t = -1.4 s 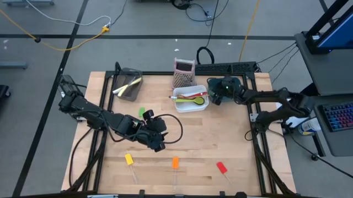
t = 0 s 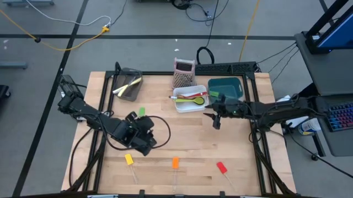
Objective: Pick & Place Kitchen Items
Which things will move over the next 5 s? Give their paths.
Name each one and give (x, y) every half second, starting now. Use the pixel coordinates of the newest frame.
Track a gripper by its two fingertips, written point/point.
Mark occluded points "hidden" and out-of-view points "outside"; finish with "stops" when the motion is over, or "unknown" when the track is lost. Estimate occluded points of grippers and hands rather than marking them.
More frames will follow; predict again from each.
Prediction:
robot's left gripper: (148, 123)/(153, 130) (143, 116)/(148, 123) (137, 109)/(143, 115) (141, 109)/(146, 114) (140, 110)/(146, 114) (140, 110)/(146, 112) (139, 113)/(146, 114) (138, 112)/(145, 112) (141, 112)/(144, 113) (144, 113)/(146, 113) (151, 114)/(152, 114)
robot's right gripper: (204, 112)/(205, 106) (203, 120)/(204, 114) (204, 128)/(204, 122) (202, 132)/(202, 124) (199, 134)/(199, 127) (197, 135)/(197, 127) stops

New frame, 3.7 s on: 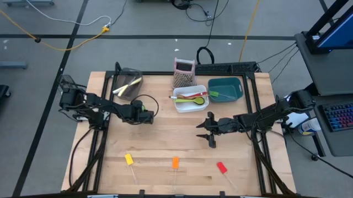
green silicone brush: (143, 120) (144, 121) (146, 121) (147, 121) (147, 121) hidden hidden (158, 126) (162, 125) (165, 123) (166, 123)
robot's left gripper: (138, 112)/(144, 113) (142, 112)/(144, 112) (150, 114)/(151, 114) (149, 113)/(151, 114) (145, 110)/(152, 113) (146, 112)/(151, 114) (148, 114)/(149, 114) (156, 116)/(156, 116) (170, 112)/(170, 112) stops
robot's right gripper: (196, 135)/(196, 127) (196, 135)/(196, 127) (196, 135)/(196, 127) (195, 134)/(195, 127) (195, 134)/(195, 127) (195, 134)/(195, 127) (195, 134)/(195, 127) (195, 134)/(195, 127) (189, 127)/(191, 120) (183, 122)/(185, 115) (172, 121)/(174, 114)

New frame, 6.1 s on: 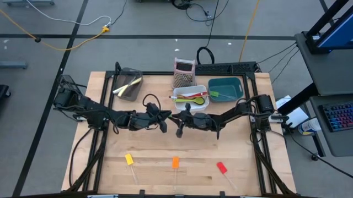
green silicone brush: (167, 123) (167, 123) (167, 124) (167, 124) (171, 123) (184, 114) (198, 105) (210, 97) (216, 93) (220, 93) hidden
robot's right gripper: (169, 116)/(169, 115) (170, 116)/(171, 115) (171, 119)/(171, 118) (171, 119)/(171, 118) (176, 120)/(176, 119) (190, 113)/(191, 112) (206, 102)/(206, 101) (216, 92)/(216, 92) (217, 89)/(217, 88) (217, 91)/(217, 90) (216, 93)/(217, 92)

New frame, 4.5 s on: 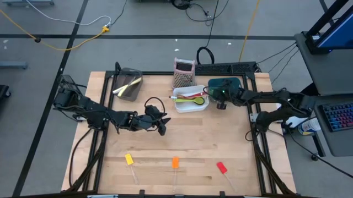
robot's left gripper: (168, 114)/(171, 118) (168, 114)/(171, 118) (168, 114)/(171, 118) (168, 114)/(171, 118) (168, 116)/(171, 120) (164, 129)/(167, 133) (154, 140)/(159, 142) (134, 155)/(140, 156) (127, 162)/(133, 162) (125, 160)/(131, 159) (127, 158)/(132, 158)
robot's right gripper: (217, 91)/(217, 90) (216, 93)/(217, 92) (216, 95)/(217, 90) (217, 93)/(219, 87) (213, 91)/(216, 85) (204, 105)/(206, 98) (197, 117)/(199, 109) (192, 125)/(193, 117) stops

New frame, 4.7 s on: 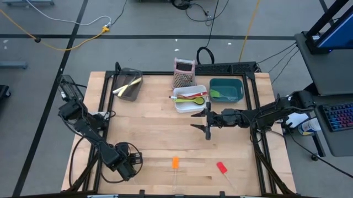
yellow silicone spatula: (132, 167) (135, 163) (138, 158) (143, 152) (158, 142) (176, 136) (184, 131) (184, 129) (184, 128) (184, 129) (187, 127)
robot's left gripper: (126, 159)/(132, 158) (130, 156)/(132, 156) (135, 153)/(136, 153) (144, 147)/(145, 147) (161, 137)/(162, 138) (185, 133)/(186, 134) (190, 128)/(190, 129) (191, 126)/(191, 127) (191, 125)/(191, 126) (189, 124)/(190, 127) (188, 126)/(189, 128)
robot's right gripper: (190, 124)/(191, 116) (190, 124)/(191, 116) (190, 124)/(191, 116) (190, 124)/(191, 116) (191, 125)/(191, 118) (193, 139)/(192, 131) (190, 137)/(189, 128) (186, 132)/(186, 126) (186, 129)/(186, 128) stops

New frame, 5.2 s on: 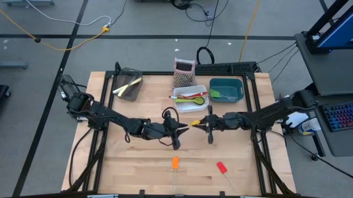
green silicone spatula: (223, 97) (223, 97) (223, 97) (223, 97) (226, 96) (229, 94) stops
green silicone brush: (222, 95) (222, 95) (222, 95) (222, 95) (226, 94) (229, 93) stops
yellow silicone spatula: (189, 125) (206, 106) (220, 87) (229, 86) (229, 89) (229, 91) stops
teal plastic container: (226, 90) (226, 90) (226, 90) (226, 90) (229, 89) (233, 88) stops
robot's right gripper: (192, 125)/(192, 124) (207, 106)/(208, 105) (221, 87)/(222, 86) (230, 86)/(231, 86) (236, 89)/(237, 88) (234, 91)/(236, 89) (231, 93)/(235, 89) (229, 90)/(234, 86) (217, 99)/(222, 94) (211, 119)/(213, 113) (200, 145)/(201, 137)

